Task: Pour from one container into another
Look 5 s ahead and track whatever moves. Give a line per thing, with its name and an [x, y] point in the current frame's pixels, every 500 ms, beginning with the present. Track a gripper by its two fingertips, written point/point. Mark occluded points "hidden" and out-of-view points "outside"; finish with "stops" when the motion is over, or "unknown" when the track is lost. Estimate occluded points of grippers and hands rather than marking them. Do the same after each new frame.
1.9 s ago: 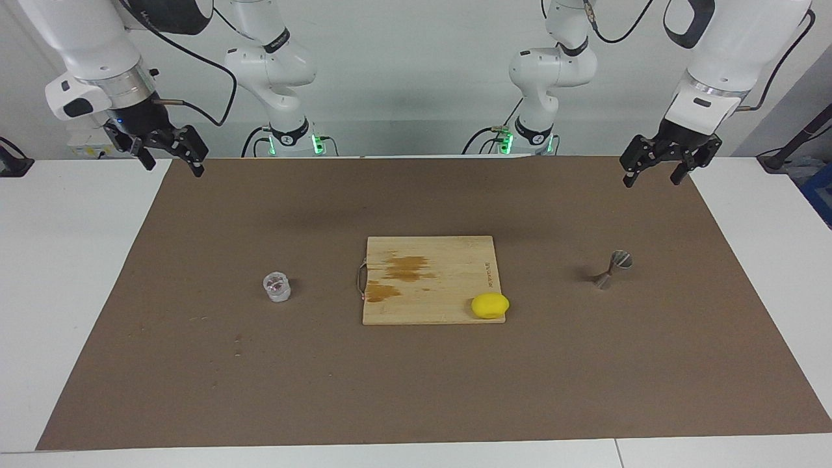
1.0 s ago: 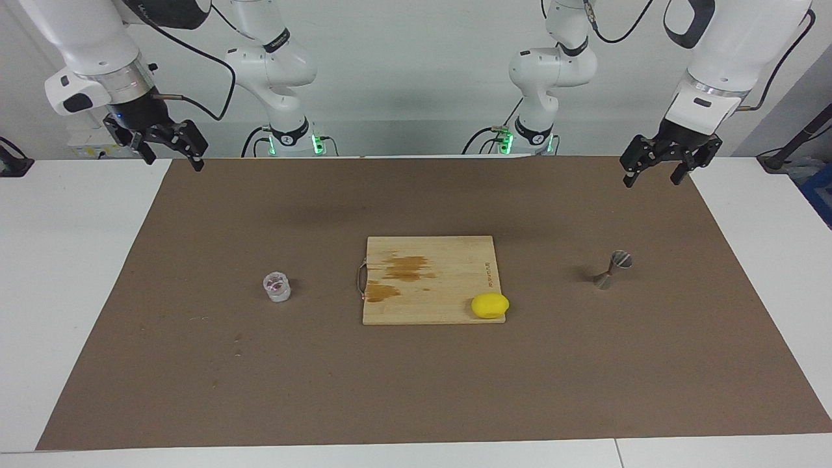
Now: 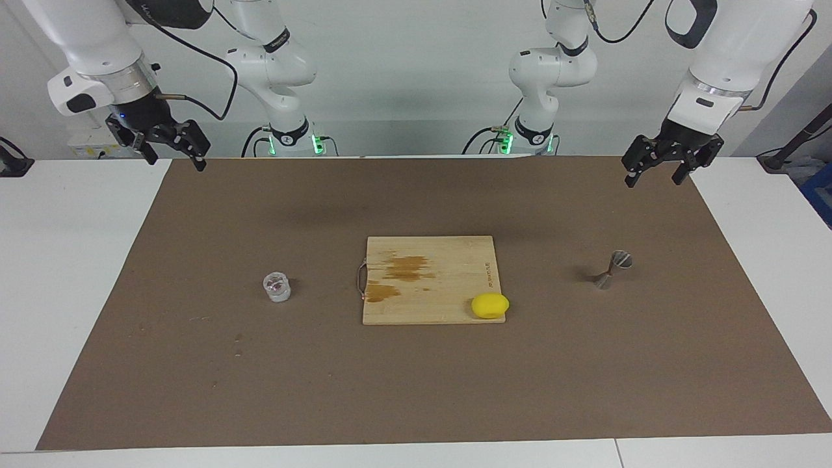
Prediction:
robot's left gripper: [633, 183]/[676, 180] [633, 183]/[677, 180] [633, 183]/[677, 180] [639, 184]/[682, 180] [642, 183]/[684, 180] [655, 181]/[690, 189] [635, 189]/[662, 210] [636, 197]/[660, 228] [637, 202]/[656, 239] [621, 205]/[634, 242] [631, 217]/[648, 253]
robot's right gripper: [155, 161]/[201, 167] [155, 161]/[201, 167] [156, 161]/[201, 167] [155, 161]/[201, 167] [155, 161]/[200, 167] [159, 162]/[202, 170] [169, 170]/[204, 180] [195, 181]/[211, 195] [209, 195]/[205, 216] [213, 216]/[204, 241] [234, 228]/[220, 262]

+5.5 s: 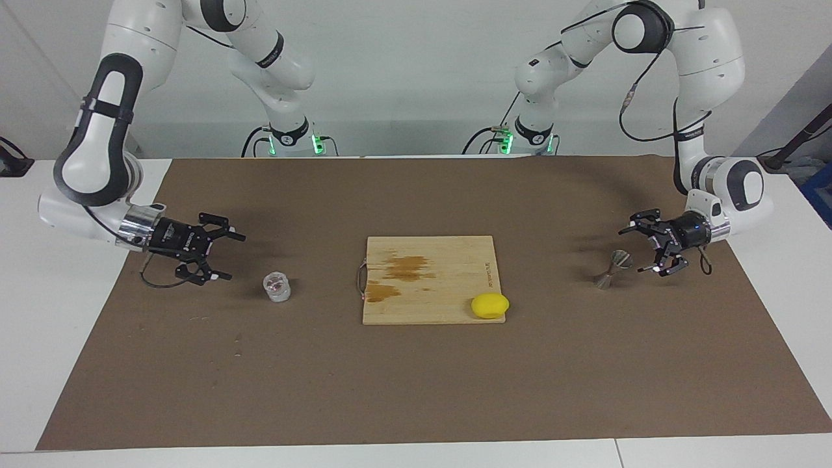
metal jigger: [614, 269] [614, 269] [614, 269] [614, 269] [614, 269] [614, 269] [614, 269] [614, 269] [612, 269] [610, 269] [585, 267]
robot's left gripper: [623, 234]/[641, 269] [613, 240]/[632, 273] [612, 241]/[632, 273] [608, 244]/[629, 275] [608, 243]/[628, 274] [607, 242]/[627, 273] [609, 243]/[628, 272] [611, 245]/[628, 271] [612, 250]/[624, 268] [611, 251]/[623, 268] [590, 250]/[599, 268]
robot's right gripper: [245, 241]/[233, 276] [254, 252]/[243, 287] [257, 261]/[247, 295] [264, 265]/[254, 298] [265, 271]/[254, 304] [272, 275]/[261, 308] [278, 275]/[268, 309] [281, 276]/[272, 310] [284, 277]/[275, 310] [286, 281]/[279, 306] [287, 284]/[283, 302]

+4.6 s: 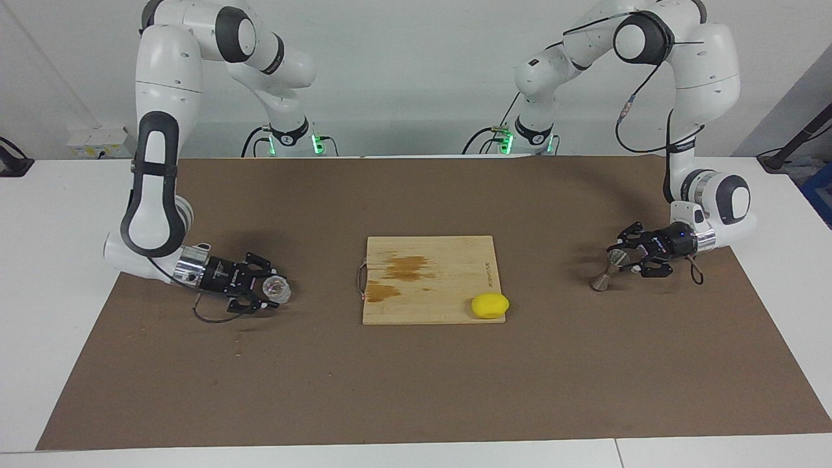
small clear glass cup: [277, 289] [278, 289] [284, 282] [285, 270] [287, 266] [294, 265] [312, 263] [317, 266] [337, 263] [355, 263] [381, 260]
metal jigger: [610, 269] [582, 267] [545, 260] [496, 256] [462, 258] [441, 261] stops
robot's left gripper: [611, 251]/[622, 268] [586, 249]/[594, 268] [548, 240]/[554, 260] [501, 237]/[504, 257] [460, 239]/[463, 259] [438, 243]/[443, 262] [439, 243]/[444, 261] [439, 243]/[445, 262] [445, 238]/[456, 270] [474, 240]/[487, 272] [526, 226]/[538, 260]
robot's right gripper: [286, 282]/[279, 306] [287, 284]/[284, 301] [292, 277]/[290, 294] [293, 263]/[291, 281] [297, 261]/[294, 280] [304, 257]/[302, 277] [321, 257]/[320, 275] [326, 260]/[324, 280] [345, 255]/[345, 274] [361, 257]/[361, 276] [389, 254]/[390, 273]

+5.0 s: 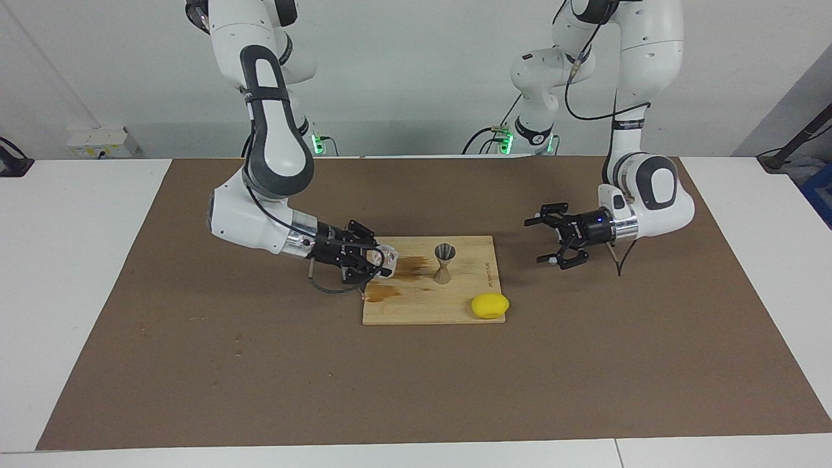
small clear glass cup: [382, 260] [407, 255] [419, 247] [422, 244] [423, 241] [424, 240] [428, 236] stops
robot's left gripper: [530, 224]/[542, 258] [590, 192]/[604, 227] [641, 162]/[658, 199] [671, 154]/[695, 190] [658, 160]/[692, 190] [636, 155]/[678, 170] [616, 149]/[660, 153] [619, 153]/[663, 157] [645, 155]/[687, 155] [645, 158]/[687, 156] [630, 172]/[673, 171]
robot's right gripper: [392, 253]/[392, 272] [414, 250]/[415, 268] [426, 245]/[427, 263] [426, 243]/[428, 260] [430, 237]/[432, 254] stops

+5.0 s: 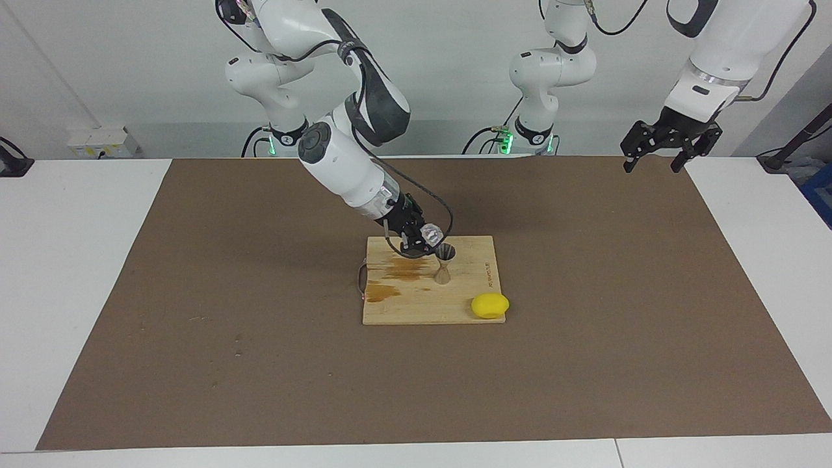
robot's left gripper: [630, 170]/[674, 170] [636, 188]/[678, 187] stops

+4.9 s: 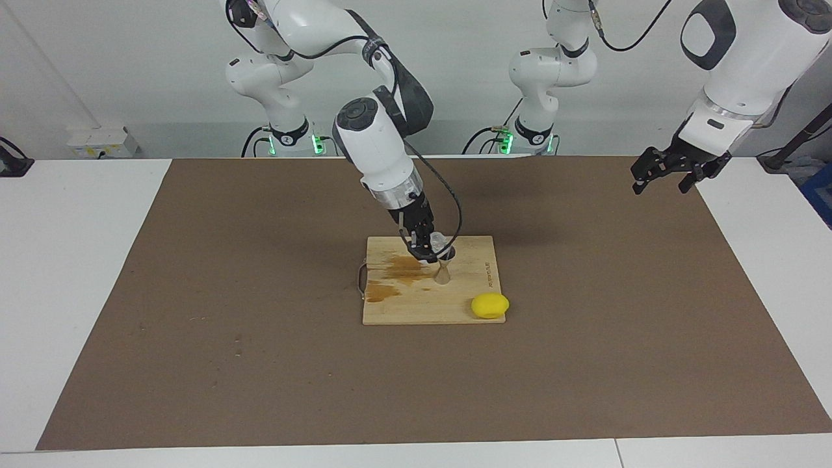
small clear glass cup: [438, 243] [433, 248] [394, 257] [327, 269] [287, 265] [266, 269] [252, 275] [254, 277] [260, 274] stops
robot's right gripper: [434, 244]/[433, 261] [434, 248]/[430, 266] [403, 253]/[395, 273] [337, 263]/[325, 284] [301, 259]/[291, 278] [280, 259]/[272, 277] [260, 269]/[251, 287] [264, 274]/[255, 290] [271, 268]/[264, 285] stops

